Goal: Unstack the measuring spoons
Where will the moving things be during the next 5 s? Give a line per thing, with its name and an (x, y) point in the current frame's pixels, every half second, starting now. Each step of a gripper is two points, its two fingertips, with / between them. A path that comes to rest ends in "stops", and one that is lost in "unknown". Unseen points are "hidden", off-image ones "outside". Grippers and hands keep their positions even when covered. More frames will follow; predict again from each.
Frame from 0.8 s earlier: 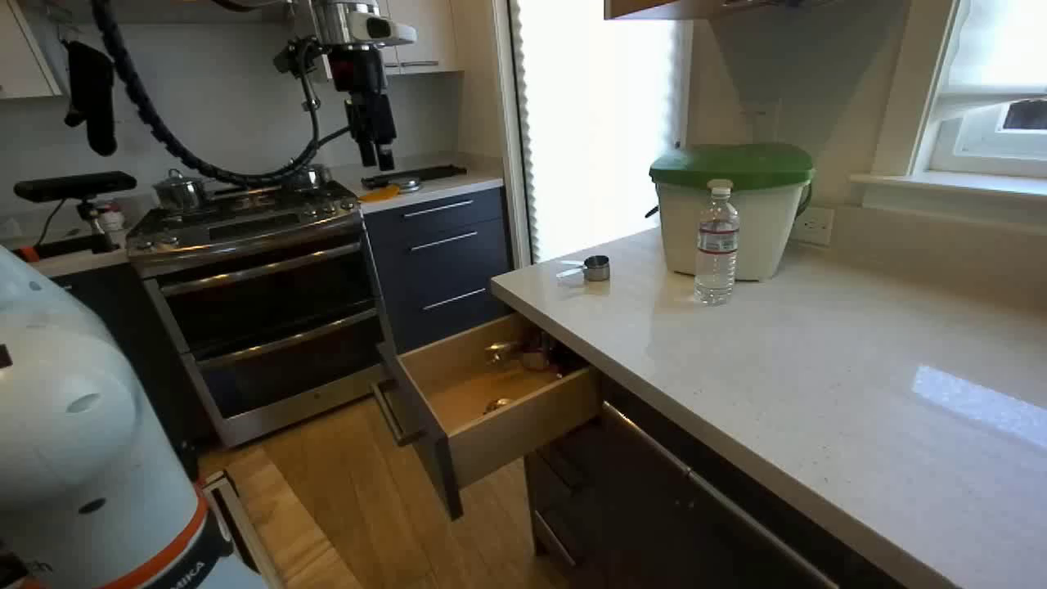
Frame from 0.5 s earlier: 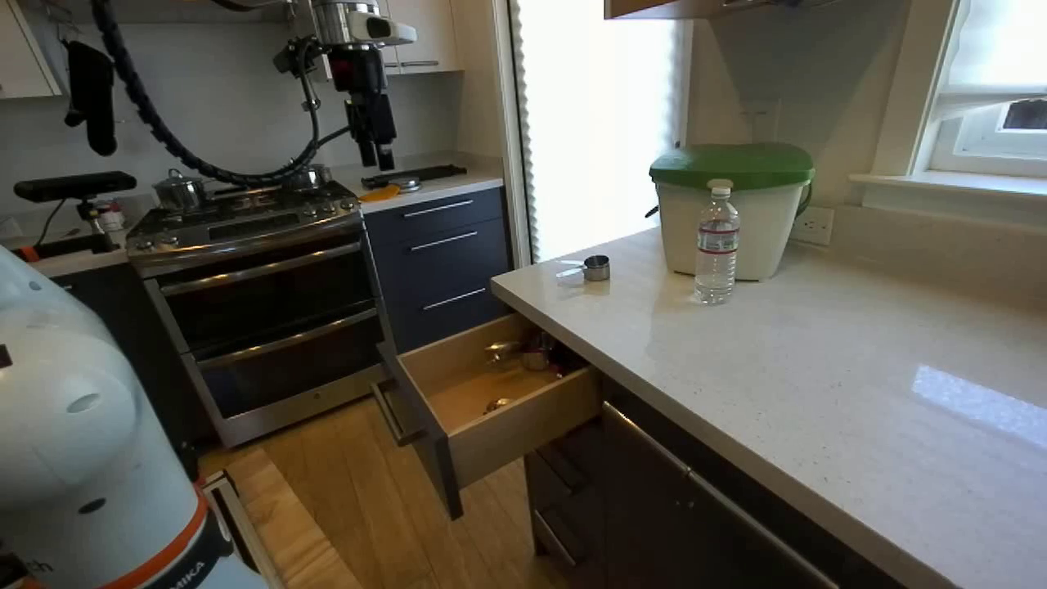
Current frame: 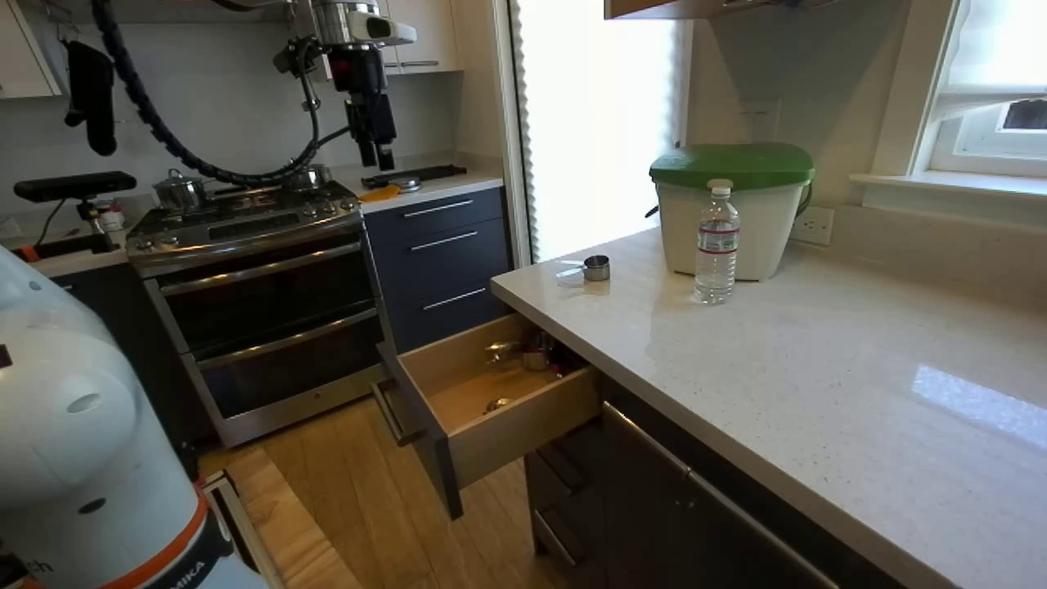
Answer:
gripper: (390, 169)/(374, 167) (428, 176)/(412, 173) (486, 219)/(467, 212) (524, 245)/(504, 236) (542, 255)/(520, 245) (557, 265)/(538, 255) (566, 268)/(547, 258) (575, 271)/(558, 262) (576, 275)/(560, 267) (574, 277)/(566, 273) (572, 274)/(568, 271)

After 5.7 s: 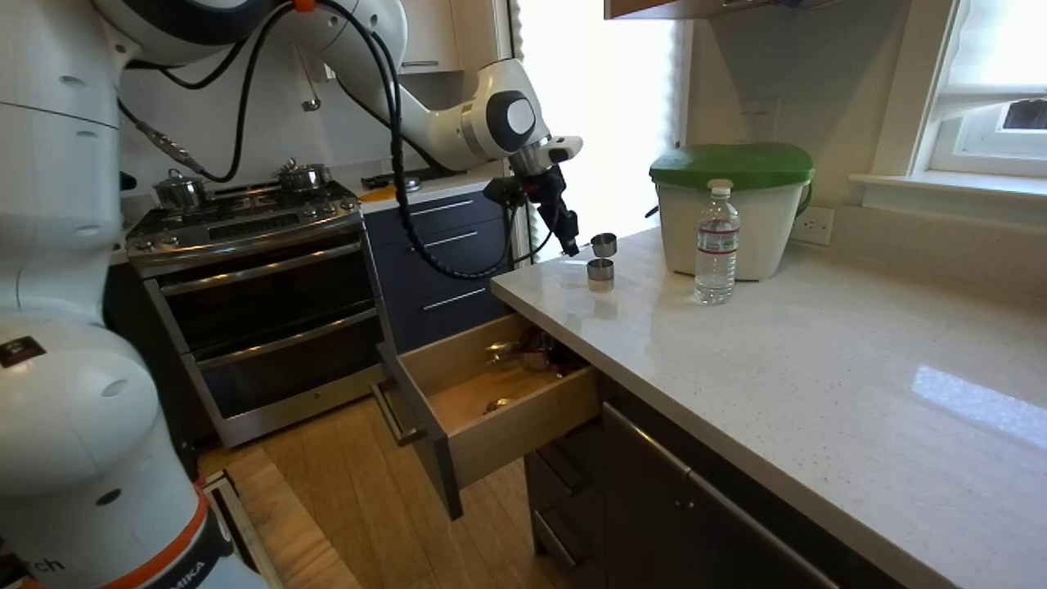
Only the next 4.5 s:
small metal measuring cup: (597, 245) (615, 260) (611, 282) (604, 288) stops
gripper: (576, 253)/(571, 251) (589, 264)/(586, 261) (582, 283)/(580, 281) (573, 285)/(572, 282) (575, 286)/(575, 282) (577, 288)/(576, 282) (577, 288)/(574, 274) (575, 280)/(570, 264) (537, 242)/(522, 228) (497, 224)/(476, 213)

